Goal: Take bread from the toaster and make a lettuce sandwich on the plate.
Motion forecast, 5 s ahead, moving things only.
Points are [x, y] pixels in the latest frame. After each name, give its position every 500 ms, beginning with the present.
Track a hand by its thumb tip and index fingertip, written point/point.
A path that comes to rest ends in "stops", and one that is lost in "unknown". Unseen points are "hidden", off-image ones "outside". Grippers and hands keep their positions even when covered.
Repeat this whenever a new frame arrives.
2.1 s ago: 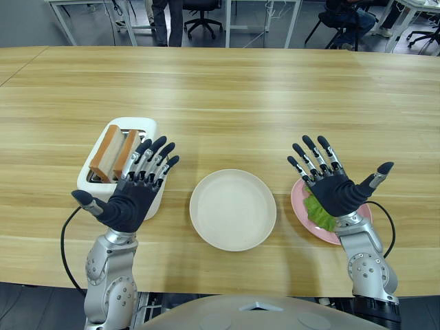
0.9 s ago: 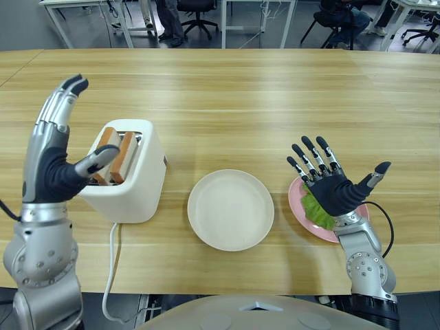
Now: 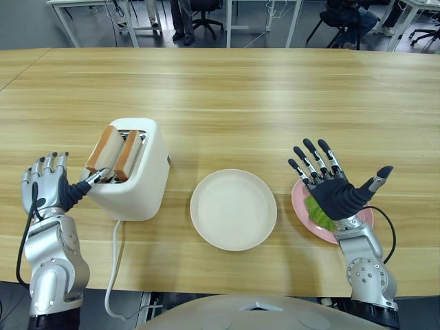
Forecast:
bread slice: [110, 158] [113, 155] [112, 149] [82, 107] [120, 69] [223, 163] [247, 208] stops
green lettuce leaf: [329, 206] [329, 206] [329, 206] [329, 206] [329, 206] [329, 206] [330, 200] [330, 188] [282, 173] [235, 197] [238, 207]
pink plate: [333, 209] [333, 209] [333, 209] [333, 209] [333, 209] [333, 209] [337, 202] [339, 201] stops
left robot hand: [109, 170]/[67, 153] [115, 166]/[85, 151] [111, 156]/[93, 144] [73, 115]/[45, 107] [98, 80]/[71, 66] [211, 157]/[199, 143] [235, 200]/[226, 187] [238, 201]/[226, 169] [212, 177]/[192, 129] [147, 158]/[109, 125] [146, 161]/[117, 141]
right robot hand: [391, 168]/[320, 141] [392, 167]/[320, 140] [391, 166]/[320, 140] [342, 151]/[306, 125] [346, 206]/[348, 172] [342, 226]/[340, 189] [348, 220]/[343, 198] [351, 195]/[346, 178] [307, 180]/[300, 162] [260, 199]/[250, 182] [260, 208]/[250, 187]

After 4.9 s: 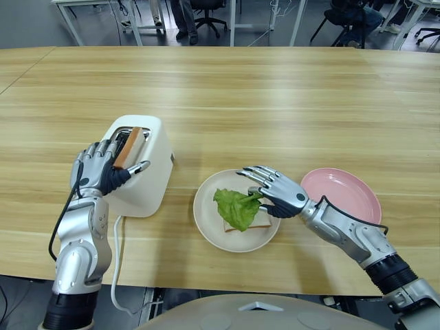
bread slice: [246, 209] [246, 209] [246, 209] [246, 209] [246, 209] [245, 208] [244, 207] [244, 205] [243, 205] [243, 204] [244, 200]
bread slice: [131, 155] [130, 149] [125, 127] [197, 134] [240, 186] [245, 199] [242, 199] [239, 199] [238, 199] [238, 199] [240, 195]
green lettuce leaf: [237, 208] [241, 207] [242, 207] [242, 207] [242, 207] [240, 205] [238, 203] [236, 201] [236, 201] [236, 200] [237, 196]
beige plate: [237, 211] [237, 211] [237, 211] [237, 211] [237, 211] [236, 209] [236, 207] [235, 205] [234, 204] [235, 203] [236, 200]
left robot hand: [149, 163]/[118, 141] [133, 154]/[115, 140] [125, 126]/[108, 113] [193, 129]/[183, 113] [237, 173]/[230, 160] [241, 185]/[236, 173] [238, 187]/[232, 174] [235, 189]/[228, 176] [218, 156]/[205, 122] [201, 131]/[185, 78] [205, 171]/[197, 132]
right robot hand: [260, 207]/[249, 190] [262, 214]/[253, 174] [270, 198]/[268, 155] [283, 253]/[262, 179] [279, 287]/[239, 217] [268, 281]/[231, 221] [256, 266]/[228, 217] [244, 252]/[225, 213] [241, 240]/[225, 210] [242, 232]/[226, 210] [246, 243]/[232, 224]

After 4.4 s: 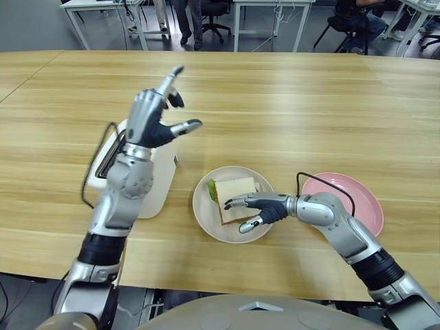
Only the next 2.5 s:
bread slice: [243, 205] [244, 201] [244, 197] [245, 192] [243, 168] [242, 148]
bread slice: [238, 200] [239, 196] [241, 191] [242, 187] [242, 162] [243, 142]
green lettuce leaf: [236, 201] [237, 197] [238, 193] [239, 190] [239, 165] [239, 144]
beige plate: [234, 204] [235, 201] [236, 197] [237, 193] [238, 168] [239, 147]
left robot hand: [201, 123]/[182, 67] [204, 163]/[195, 121] [208, 204]/[207, 175] [212, 244]/[219, 229] [208, 210]/[214, 196] [205, 184]/[209, 170]
right robot hand: [241, 230]/[225, 208] [245, 241]/[231, 221] [250, 251]/[237, 234] [254, 262]/[243, 247] [250, 220]/[241, 207] [246, 187]/[240, 175]

